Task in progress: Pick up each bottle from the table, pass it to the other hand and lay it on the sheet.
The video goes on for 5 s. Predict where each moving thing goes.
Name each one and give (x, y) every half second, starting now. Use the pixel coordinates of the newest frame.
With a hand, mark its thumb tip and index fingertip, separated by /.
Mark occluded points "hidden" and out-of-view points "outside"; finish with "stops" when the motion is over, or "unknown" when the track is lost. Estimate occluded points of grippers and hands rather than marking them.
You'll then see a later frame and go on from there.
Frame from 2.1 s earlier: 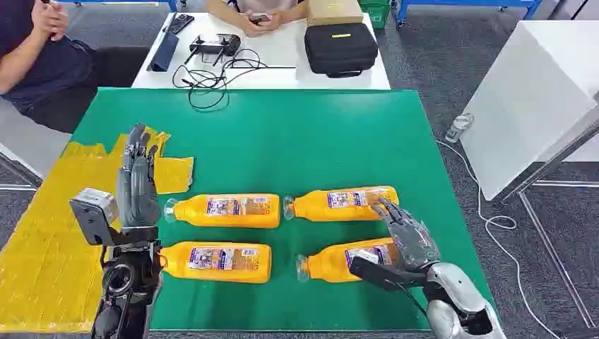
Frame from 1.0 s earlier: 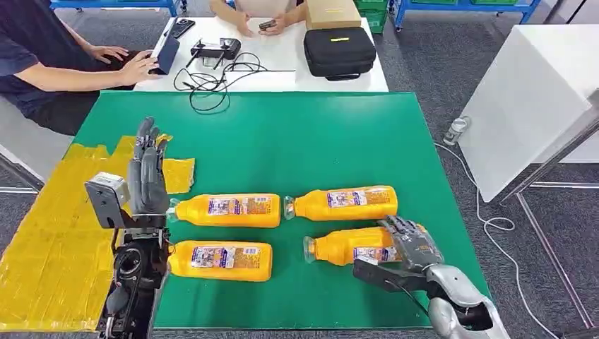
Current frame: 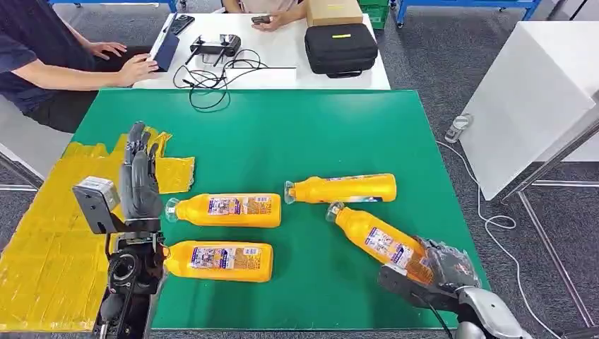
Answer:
orange juice bottle: (384, 244) (369, 236) (347, 193) (321, 126) (237, 115) (210, 123) (216, 126) (222, 130) (221, 131) (219, 131) (266, 109)
left robot hand: (154, 144)/(139, 123) (155, 144)/(139, 122) (163, 141)/(145, 120) (177, 138)/(157, 116) (191, 135)/(167, 114) (194, 133)/(168, 117) (201, 136)/(176, 119) (208, 140)/(184, 123) (210, 143)/(187, 127) (206, 142)/(183, 126) (170, 147)/(149, 130)
right robot hand: (389, 269)/(416, 239) (385, 262)/(401, 233) (369, 231)/(383, 191) (344, 184)/(363, 123) (277, 170)/(281, 110) (249, 176)/(252, 123) (250, 180)/(257, 130) (252, 183)/(260, 133) (252, 184)/(259, 135) (248, 183)/(256, 134) (287, 166)/(303, 114)
left hand of person in navy shirt: (145, 56)/(156, 62) (144, 59)/(156, 67) (143, 60)/(155, 70) (142, 61)/(154, 72) (138, 63)/(150, 73) (129, 75)/(140, 81) (111, 86)/(121, 90) (101, 86)/(107, 95) outside outside outside
right hand of person in navy shirt: (107, 58)/(121, 54) (107, 58)/(121, 54) (107, 58)/(121, 55) (107, 59)/(122, 55) (106, 57)/(121, 54) (108, 59)/(122, 56) (108, 71)/(121, 70) (105, 82)/(116, 86) outside outside outside

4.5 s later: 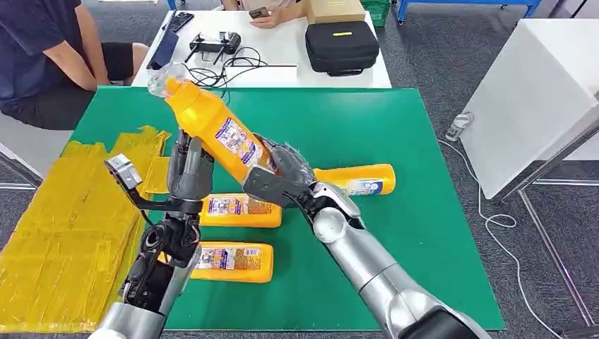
orange juice bottle: (219, 131) (266, 109) (313, 88) (344, 72) (308, 78) (286, 82) (249, 94) (122, 133) (80, 148) (81, 151) (99, 164)
left robot hand: (206, 142)/(183, 126) (170, 147)/(149, 130) (135, 151)/(114, 134) (95, 159)/(79, 143) (39, 179)/(46, 173) (6, 219)/(19, 156) (0, 239)/(19, 152) (51, 191)/(55, 137) (84, 189)/(59, 137) (94, 189)/(68, 130) (127, 183)/(99, 117)
right robot hand: (248, 183)/(256, 134) (287, 166)/(303, 114) (327, 150)/(350, 93) (353, 138)/(382, 78) (328, 142)/(350, 84) (312, 145)/(328, 87) (280, 154)/(290, 94) (194, 192)/(186, 125) (151, 213)/(143, 142) (145, 218)/(144, 149) (156, 218)/(159, 162)

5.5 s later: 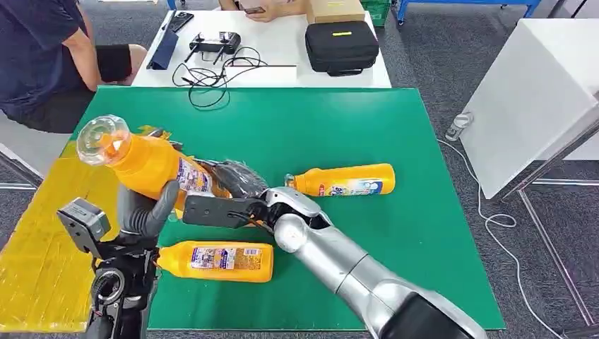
orange juice bottle: (161, 169) (173, 169) (127, 176) (82, 184) (81, 195) (131, 206) (137, 204) stops
dark smartphone: (255, 9) (225, 11) (222, 9) (219, 8) (216, 6) (214, 5) stops
left robot hand: (174, 183)/(156, 131) (186, 178)/(178, 128) (153, 178)/(132, 138) (121, 178)/(87, 148) (125, 187)/(90, 162) (172, 204)/(147, 175) (177, 199)/(151, 173) (159, 181)/(127, 156) (123, 154)/(80, 127) (104, 145)/(53, 121) (102, 144)/(50, 121)
right robot hand: (185, 212)/(194, 160) (211, 212)/(212, 153) (239, 191)/(233, 138) (268, 171)/(254, 122) (283, 161)/(265, 117) (277, 167)/(261, 125) (262, 185)/(249, 144) (231, 231)/(225, 183) (201, 271)/(203, 214) (191, 285)/(199, 227) (200, 289)/(209, 235)
right hand of person with phone: (260, 6)/(246, 15) (230, 6)/(222, 14) (228, 5)/(218, 13) (225, 3)/(215, 11) (223, 3)/(211, 10) (222, 3)/(210, 10) (222, 1)/(210, 9) (224, 1)/(211, 8) stops

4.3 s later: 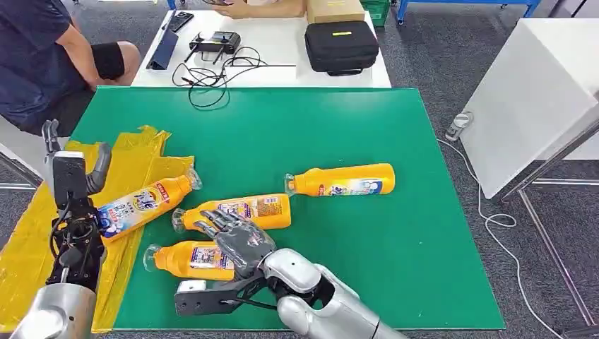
orange juice bottle: (139, 207) (139, 207) (139, 207) (139, 207) (138, 203) (142, 181) (142, 145) (127, 97) (133, 67) (136, 62) (136, 62)
orange juice bottle: (212, 261) (212, 261) (212, 261) (210, 264) (210, 265) (227, 204) (235, 138) (218, 117) (166, 114) (139, 133) (132, 149)
left robot hand: (105, 145)/(54, 121) (103, 144)/(52, 121) (101, 144)/(49, 121) (101, 141)/(48, 118) (104, 139)/(51, 116) (117, 151)/(74, 124) (135, 165)/(102, 128) (156, 168)/(122, 121) (168, 154)/(134, 114) (171, 161)/(145, 113) (174, 170)/(156, 119)
right robot hand: (187, 284)/(195, 224) (197, 287)/(205, 232) (206, 291)/(216, 239) (213, 292)/(219, 245) (217, 286)/(221, 246) (245, 238)/(249, 192) (267, 188)/(268, 131) (254, 168)/(255, 111) (200, 165)/(205, 108) (173, 184)/(179, 126) (164, 202)/(170, 140)
left hand of person in navy shirt: outside outside (100, 64)/(106, 70) (116, 101)/(125, 111) (133, 145)/(145, 157) (136, 143)/(138, 157) (131, 123)/(126, 140) (112, 90)/(117, 109) (123, 78)/(132, 93) (115, 79)/(122, 89) (106, 81)/(112, 89)

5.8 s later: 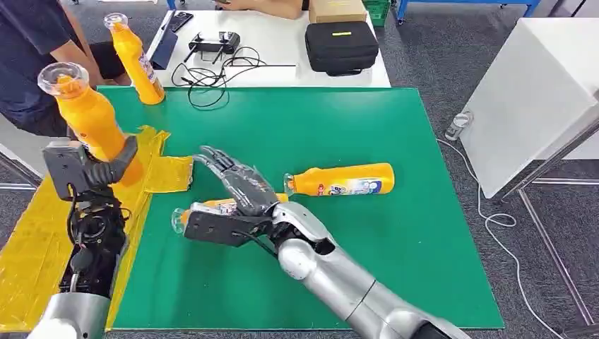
orange juice bottle: (95, 127) (82, 163) (104, 192) (135, 207) (135, 207) (134, 207) (134, 207) (134, 207) (132, 187) (148, 160) (129, 125)
orange juice bottle: (234, 214) (234, 214) (234, 214) (234, 214) (238, 211) (237, 212) (237, 212) (243, 213) (247, 219) (250, 218) (234, 177)
left robot hand: (133, 139)/(82, 131) (112, 161)/(75, 140) (138, 186)/(102, 168) (171, 203)/(145, 176) (169, 194)/(147, 170) (160, 183)/(140, 164) (158, 180)/(139, 163) (157, 178)/(140, 159) (155, 171)/(140, 152) (147, 164)/(135, 146) (160, 157)/(143, 136)
right robot hand: (195, 207)/(194, 156) (241, 185)/(241, 136) (244, 184)/(238, 136) (225, 207)/(223, 166) (218, 233)/(230, 196) (225, 224)/(245, 185) (226, 228)/(248, 192) (232, 231)/(256, 198) (244, 234)/(268, 208) (248, 233)/(271, 208) (247, 209)/(262, 173)
left hand of person in navy shirt: outside outside (88, 103)/(84, 112) (85, 111)/(80, 121) (88, 108)/(83, 116) outside (96, 51)/(104, 61) (96, 130)/(100, 143) (100, 133)/(107, 144) (129, 130)/(122, 148) (124, 122)/(122, 141)

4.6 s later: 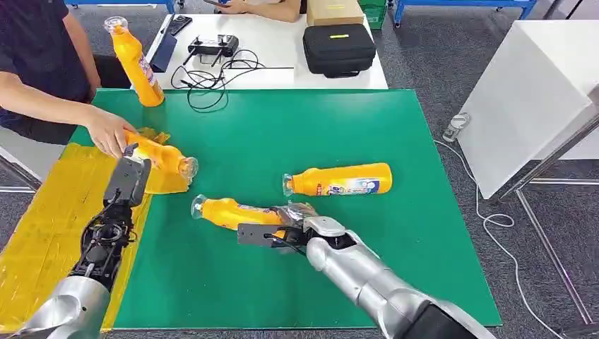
orange juice bottle: (153, 155) (123, 118) (102, 88) (111, 84) (116, 82) (117, 81) (118, 81) (118, 81) (118, 81) (122, 83) (125, 84)
orange juice bottle: (250, 217) (230, 167) (211, 126) (191, 133) (161, 161) (160, 160) (151, 159) (114, 167) (109, 197) (123, 214) (129, 213)
left robot hand: (145, 163)/(134, 145) (164, 156)/(146, 134) (182, 152)/(158, 126) (191, 162)/(168, 128) (176, 170)/(164, 124) (175, 169)/(167, 130) (170, 164)/(146, 133) (150, 161)/(110, 141) (153, 182)/(112, 169) (175, 202)/(143, 176) (179, 203)/(151, 176)
right robot hand: (249, 232)/(271, 208) (247, 203)/(260, 165) (240, 179)/(249, 130) (212, 181)/(230, 137) (181, 205)/(201, 163) (180, 204)/(202, 164) (200, 195)/(216, 158) (243, 180)/(254, 132) (264, 163)/(264, 120) (256, 168)/(259, 116) (301, 166)/(309, 128)
left hand of person in navy shirt: (136, 130)/(125, 150) (121, 120)/(121, 139) (107, 108)/(118, 129) (102, 94)/(118, 124) (112, 101)/(120, 116) (103, 88)/(108, 99) (90, 76)/(92, 84) (93, 91)/(90, 98) (91, 96)/(87, 105) (87, 108)/(81, 119) (97, 90)/(100, 98)

